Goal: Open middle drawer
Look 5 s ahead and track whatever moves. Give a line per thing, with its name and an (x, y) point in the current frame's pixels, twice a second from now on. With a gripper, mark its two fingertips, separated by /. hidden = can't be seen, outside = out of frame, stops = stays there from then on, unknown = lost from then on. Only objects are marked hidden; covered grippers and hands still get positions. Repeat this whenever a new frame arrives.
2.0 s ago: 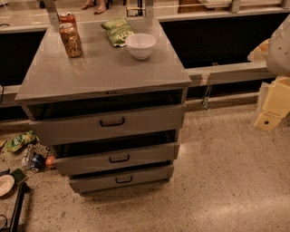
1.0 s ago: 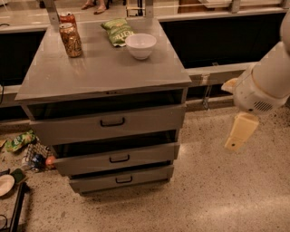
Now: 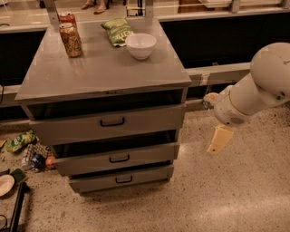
robot gripper: (204, 98)/(209, 153) (186, 119)/(189, 171) (166, 132)/(169, 183) (164, 136)/(168, 185) (158, 147)/(165, 192) (153, 150)/(160, 192) (150, 149)/(157, 190) (151, 144)/(157, 184) (151, 140)/(156, 179) (150, 139)/(155, 175) (149, 141)/(153, 172)

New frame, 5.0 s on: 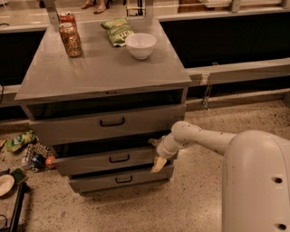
grey drawer with black handle: (117, 155) (117, 156) (117, 157) (117, 159) (117, 163) (117, 164) stops
robot gripper: (149, 141)/(153, 172) (149, 144)/(152, 168) (149, 146)/(150, 164) (149, 150)/(149, 163) (148, 155)/(149, 168) (145, 158)/(147, 176) (143, 158)/(149, 197) (146, 158)/(151, 192) (151, 160)/(154, 175) (155, 159)/(156, 162) (154, 155)/(155, 157)

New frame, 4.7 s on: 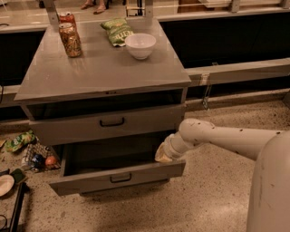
grey drawer with black handle: (118, 165) (118, 165) (118, 165) (118, 165) (118, 166) (118, 168) (119, 173) (119, 176) (119, 179) stops
robot gripper: (155, 157)/(156, 160) (154, 153)/(155, 156) (151, 151)/(153, 155) (149, 154)/(150, 157) (145, 158)/(147, 161) (142, 163)/(144, 166) (140, 173)/(141, 175) (138, 177)/(140, 179) (138, 181)/(140, 184) (140, 181)/(142, 184) (147, 173)/(149, 176)

